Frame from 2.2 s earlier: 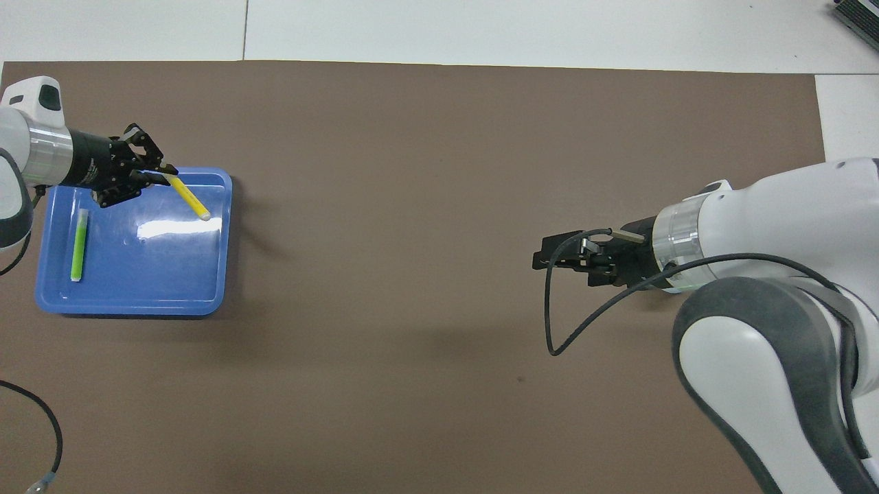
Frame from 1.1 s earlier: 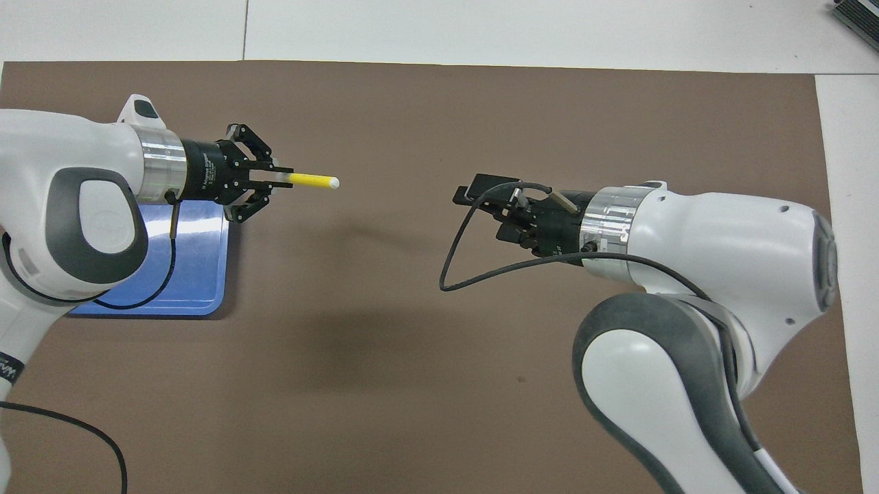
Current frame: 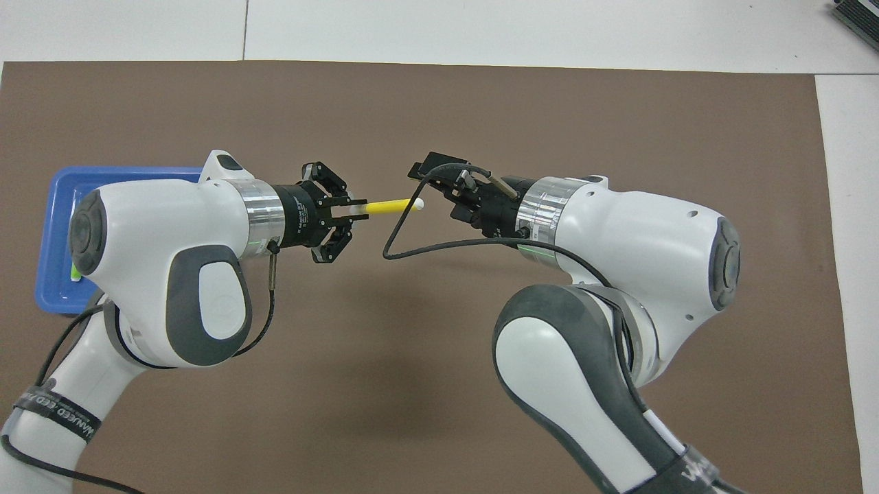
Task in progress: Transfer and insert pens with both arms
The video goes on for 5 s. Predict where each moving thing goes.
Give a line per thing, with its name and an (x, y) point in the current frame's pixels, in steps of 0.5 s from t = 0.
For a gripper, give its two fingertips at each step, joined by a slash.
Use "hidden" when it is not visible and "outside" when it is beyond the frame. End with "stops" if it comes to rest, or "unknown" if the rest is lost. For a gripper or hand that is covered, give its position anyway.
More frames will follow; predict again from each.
yellow pen: (387, 207) (407, 217) (407, 220) (407, 223) (407, 226) (406, 225) (404, 224) (407, 225) (485, 233) (571, 235) (699, 238)
robot's left gripper: (371, 207)/(372, 218) (377, 211)/(379, 222) (381, 214)/(383, 225) (384, 218)/(386, 229) (384, 218)/(385, 229) (383, 218)/(385, 229) (381, 216)/(383, 227) (380, 204)/(385, 245) (374, 197)/(374, 259) (269, 211)/(251, 267) (190, 239)/(160, 284)
robot's right gripper: (454, 206)/(417, 169) (452, 205)/(417, 169) (445, 208)/(413, 178) (435, 222)/(406, 196) (427, 230)/(405, 212) (427, 227)/(411, 215) (423, 224)/(415, 218) (433, 226)/(424, 219) (517, 230)/(506, 229) (663, 224)/(653, 230) (716, 221)/(707, 228)

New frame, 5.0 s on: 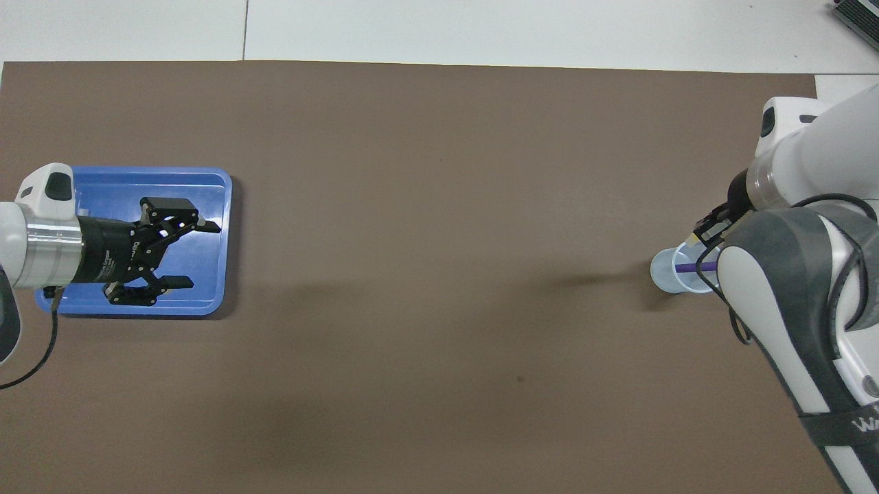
yellow pen: (699, 237) (704, 256) (697, 260) (685, 260) (683, 261) hidden hidden hidden hidden hidden hidden
robot's left gripper: (192, 238)/(162, 284) (138, 263)/(93, 289) (100, 263)/(49, 275) (95, 258)/(43, 260) (92, 248)/(40, 244) (89, 240)/(44, 235) (97, 235)/(55, 231) (100, 231)/(58, 227) (101, 230)/(64, 226) (96, 225)/(63, 222) (93, 223)/(64, 220)
robot's right gripper: (716, 221)/(707, 228) (714, 247)/(705, 253) (721, 254)/(701, 268) (731, 242)/(684, 274) (653, 253)/(603, 268) (574, 271)/(520, 269) (559, 260)/(506, 248) (535, 271)/(482, 255) stops

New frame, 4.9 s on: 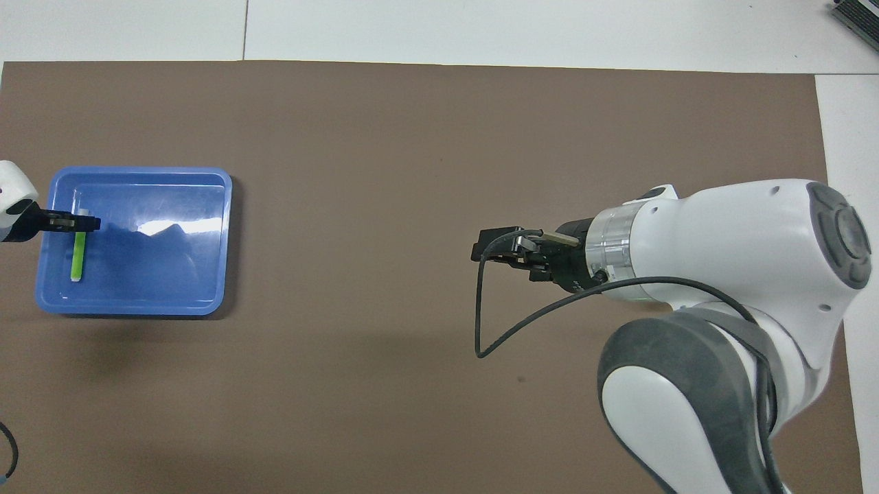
green pen: (80, 244) (80, 244) (80, 244) (79, 245) (78, 245) (78, 245) (82, 243) (101, 225) (142, 197) (211, 178) (299, 185)
robot's left gripper: (93, 223)/(64, 220) (91, 226)/(65, 223) (84, 224)/(74, 223) (84, 223)/(75, 222) (84, 223)/(75, 223) (84, 222)/(75, 223) (86, 217)/(77, 220) (95, 199)/(89, 206) (127, 177)/(123, 186) (199, 156)/(197, 166) (280, 167)/(279, 178)
robot's right gripper: (531, 272)/(479, 253) (531, 272)/(479, 253) (531, 272)/(479, 253) (531, 272)/(479, 253) (531, 272)/(479, 253) (531, 272)/(479, 253) (531, 272)/(479, 253) (528, 273)/(477, 252) (526, 269)/(476, 247) (521, 262)/(473, 236) (505, 253)/(459, 224)

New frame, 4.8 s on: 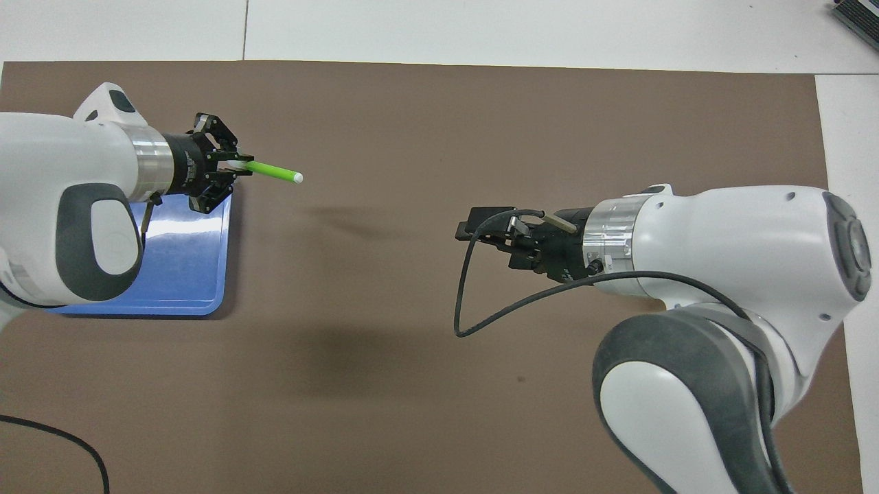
green pen: (269, 170) (340, 204) (407, 238) (416, 247) (416, 246) (414, 239) stops
robot's left gripper: (245, 157)/(244, 168) (316, 191)/(315, 203) (377, 223)/(377, 235) (391, 238)/(391, 249) (388, 231)/(389, 243) (388, 225)/(390, 237) (389, 226)/(391, 238) (389, 226)/(391, 238) (390, 226)/(391, 238) (390, 226)/(392, 238) (386, 212)/(393, 253)
robot's right gripper: (511, 259)/(464, 232) (487, 238)/(445, 206) (464, 231)/(427, 195) (450, 245)/(414, 214) (453, 263)/(413, 238) (450, 262)/(414, 240) (452, 253)/(418, 231) (449, 245)/(421, 228) (440, 240)/(427, 231) stops

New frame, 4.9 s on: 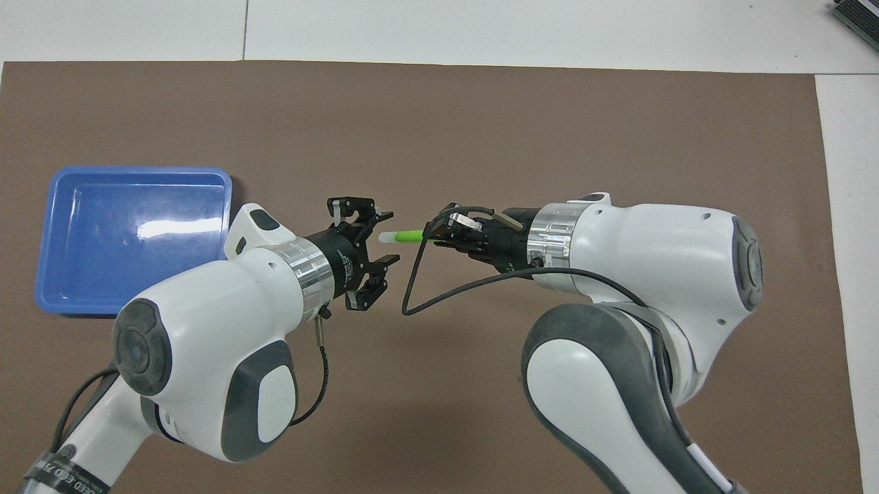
green pen: (415, 236) (442, 240) (533, 247) (631, 255) hidden hidden hidden (688, 270) stops
robot's left gripper: (387, 215)/(393, 249) (380, 202)/(391, 264) (371, 203)/(373, 264) (327, 227)/(303, 279) (215, 246)/(177, 282) (145, 257)/(94, 278) (106, 254)/(43, 262) (80, 241)/(8, 245) (100, 224)/(27, 223) (90, 209)/(13, 208) (78, 210)/outside
robot's right gripper: (438, 237)/(429, 231) (456, 238)/(446, 234) (540, 247)/(529, 249) (680, 244)/(669, 251) (723, 235)/(713, 242) (711, 245)/(696, 257) (741, 249)/(696, 285) (760, 258)/(703, 286) (820, 270)/(752, 296) (793, 241)/(726, 261) (776, 240)/(710, 259)

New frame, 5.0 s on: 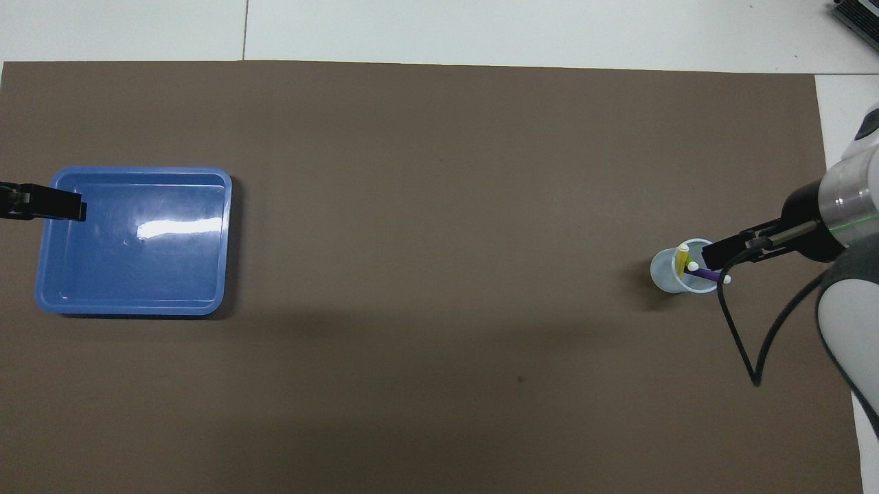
robot's left gripper: (79, 210)/outside (70, 211)/outside (79, 211)/outside (80, 210)/(0, 207) (77, 209)/outside (78, 220)/(1, 222) stops

